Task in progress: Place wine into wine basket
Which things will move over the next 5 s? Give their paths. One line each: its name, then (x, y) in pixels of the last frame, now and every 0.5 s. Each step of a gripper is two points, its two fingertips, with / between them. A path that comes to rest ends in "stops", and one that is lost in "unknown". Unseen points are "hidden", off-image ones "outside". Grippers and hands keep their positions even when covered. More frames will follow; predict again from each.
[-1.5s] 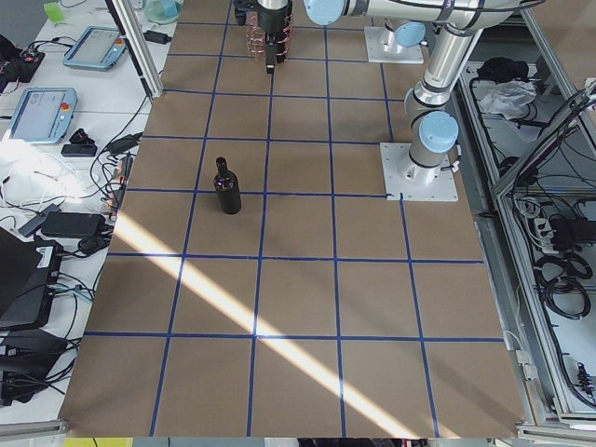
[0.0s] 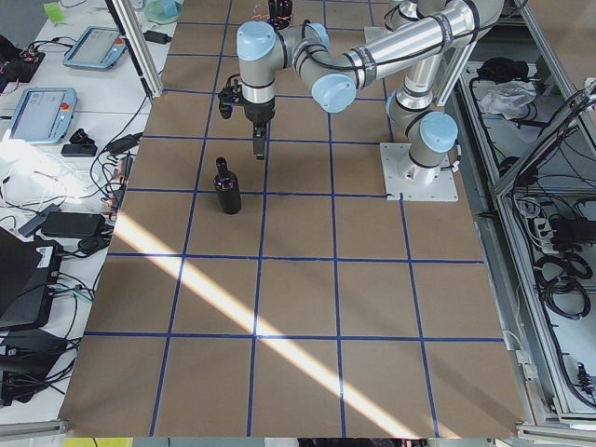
dark wine bottle: (227, 189) (227, 189) (227, 189) (227, 189) (227, 189) (227, 188) (226, 187) (222, 183) (225, 171) (232, 150) (239, 129)
robot's left gripper: (262, 158)/(264, 136) (237, 169)/(241, 146) (221, 174)/(226, 151) (219, 179)/(223, 155) (219, 178)/(224, 155) (221, 178)/(224, 160) (221, 174)/(223, 165) (219, 172)/(221, 163) (219, 155)/(221, 146) (229, 129)/(231, 121) (236, 110)/(238, 102)

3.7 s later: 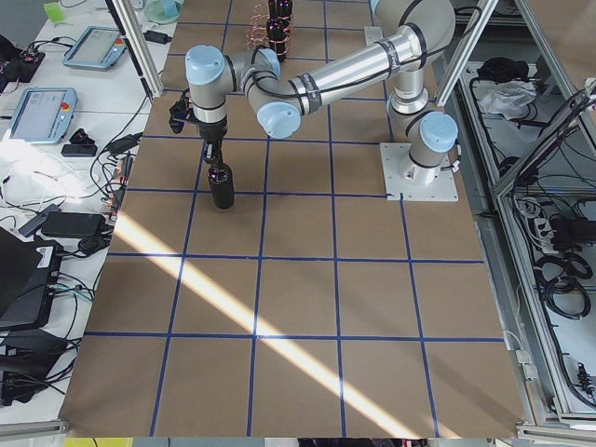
dark wine bottle: (221, 182) (228, 161) (236, 140) (242, 120) (247, 101) (251, 89) (255, 82) (267, 82) (284, 86) (300, 89) (306, 89)
robot's left gripper: (216, 166)/(218, 158) (224, 142)/(226, 134) (233, 119)/(235, 111) (239, 100)/(240, 93) (245, 80)/(244, 73) (251, 66)/(249, 59) (255, 60)/(253, 54) (260, 61)/(258, 54) (280, 65)/(278, 58) (300, 71)/(298, 64) (307, 70)/(304, 64)

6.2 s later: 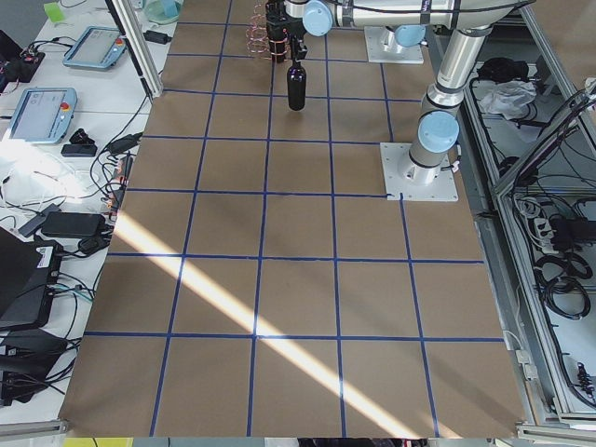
robot's left gripper: (298, 67)/(295, 61) (301, 69)/(299, 63) (306, 68)/(303, 63) stops
robot's right gripper: outside outside outside outside outside outside outside outside outside outside (303, 1)/outside

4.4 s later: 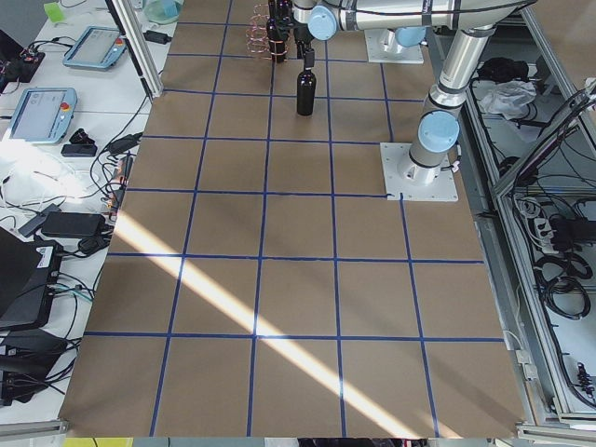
robot's left gripper: (308, 76)/(301, 61) (307, 74)/(301, 59) (304, 59)/(299, 43) (305, 42)/(301, 26) (303, 41)/(300, 24) (291, 54)/(291, 37) (281, 69)/(283, 50) (281, 82)/(280, 62) stops
robot's right gripper: outside outside (305, 4)/outside (306, 6)/outside (308, 10)/outside (311, 17)/(309, 2) (310, 39)/(310, 23) (312, 55)/(314, 40) (316, 65)/(318, 50) (315, 63)/(317, 48) (315, 56)/(316, 39)

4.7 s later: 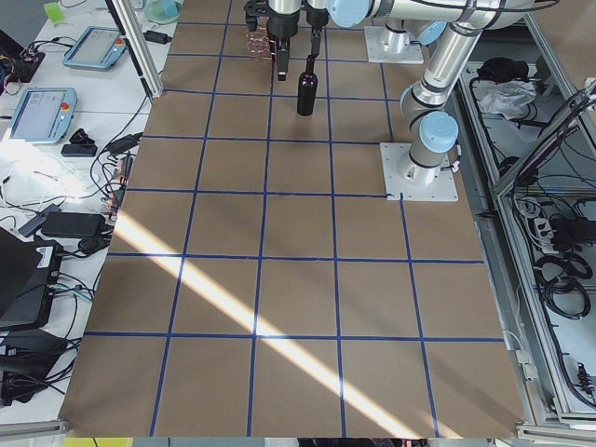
dark wine bottle: (307, 89) (306, 89) (305, 88) (306, 88) (306, 88) (306, 88) (306, 87) (308, 76) (312, 58) (318, 29) (319, 12)
robot's right gripper: (315, 60)/(316, 44) (316, 51)/(317, 34) (317, 48)/(318, 31) (313, 58)/(315, 42) (305, 67)/(307, 53) (307, 70)/(308, 57) (309, 70)/(310, 61) (309, 67)/(309, 61) (314, 41)/(315, 35) (325, 5)/outside outside

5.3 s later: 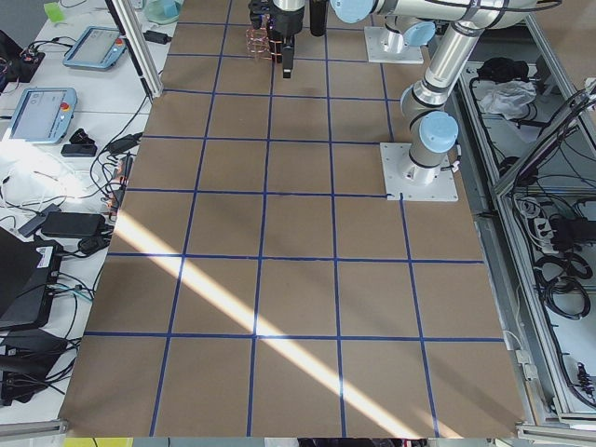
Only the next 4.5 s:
robot's left gripper: (287, 79)/(287, 59) (288, 78)/(287, 59) (288, 78)/(288, 59) (288, 78)/(288, 59) (287, 79)/(287, 59) (289, 75)/(286, 57) (291, 67)/(291, 49) (285, 64)/(288, 47) (283, 63)/(287, 45) (282, 60)/(286, 41)
robot's right gripper: outside outside outside outside outside outside outside outside outside (281, 3)/outside

